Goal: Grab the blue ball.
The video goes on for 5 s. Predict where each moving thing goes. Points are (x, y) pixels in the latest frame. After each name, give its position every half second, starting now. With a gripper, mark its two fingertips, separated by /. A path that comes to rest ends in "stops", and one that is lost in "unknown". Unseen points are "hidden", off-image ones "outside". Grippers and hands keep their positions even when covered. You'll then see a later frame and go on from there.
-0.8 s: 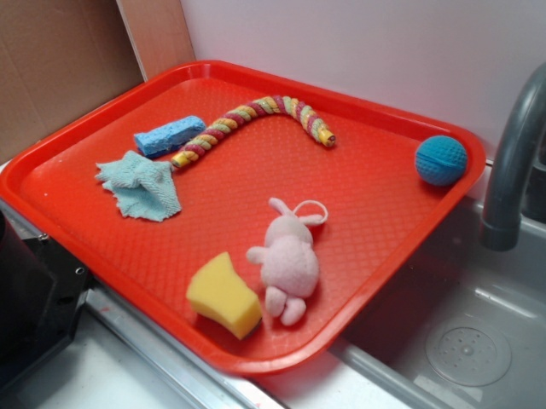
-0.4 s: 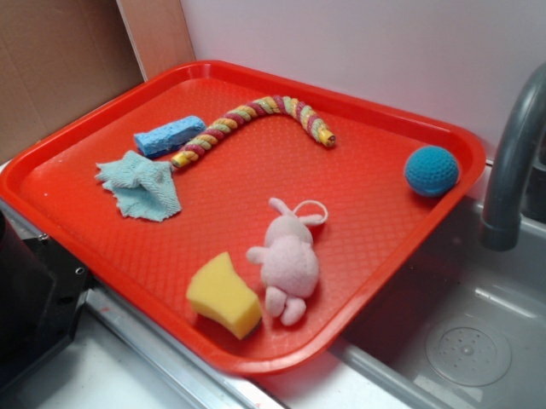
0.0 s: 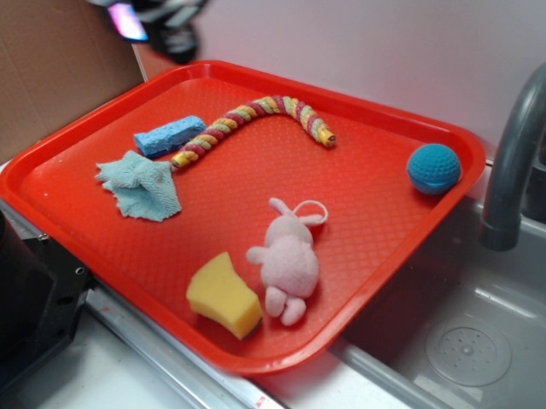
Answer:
blue ball: (434, 169) (434, 169) (434, 169) (435, 168) (444, 163) (443, 162) (409, 144) (375, 125) (340, 107) stops
robot's right gripper: (148, 46)/(188, 61) (236, 64)/(285, 70) (254, 80)/(304, 89) (336, 137)/(390, 156) (402, 131)/(454, 147) (430, 138)/(464, 169) (422, 90)/(448, 130) (352, 94)/(374, 131) (283, 72)/(304, 108) (272, 82)/(309, 108) (308, 105)/(354, 126)

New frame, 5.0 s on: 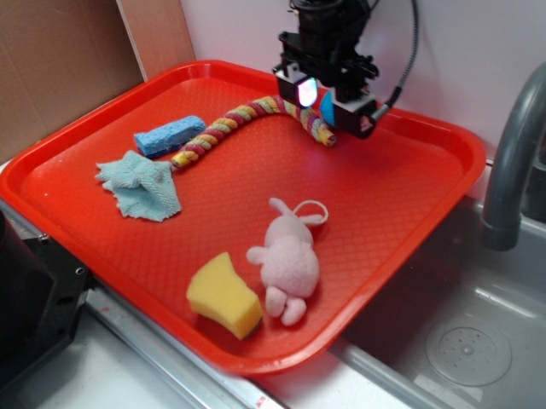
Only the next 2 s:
robot's right gripper: (308, 105)/(354, 126) (331, 117)/(366, 136) (326, 112)/(348, 124) (320, 73)/(338, 84) (273, 34)/(293, 43)

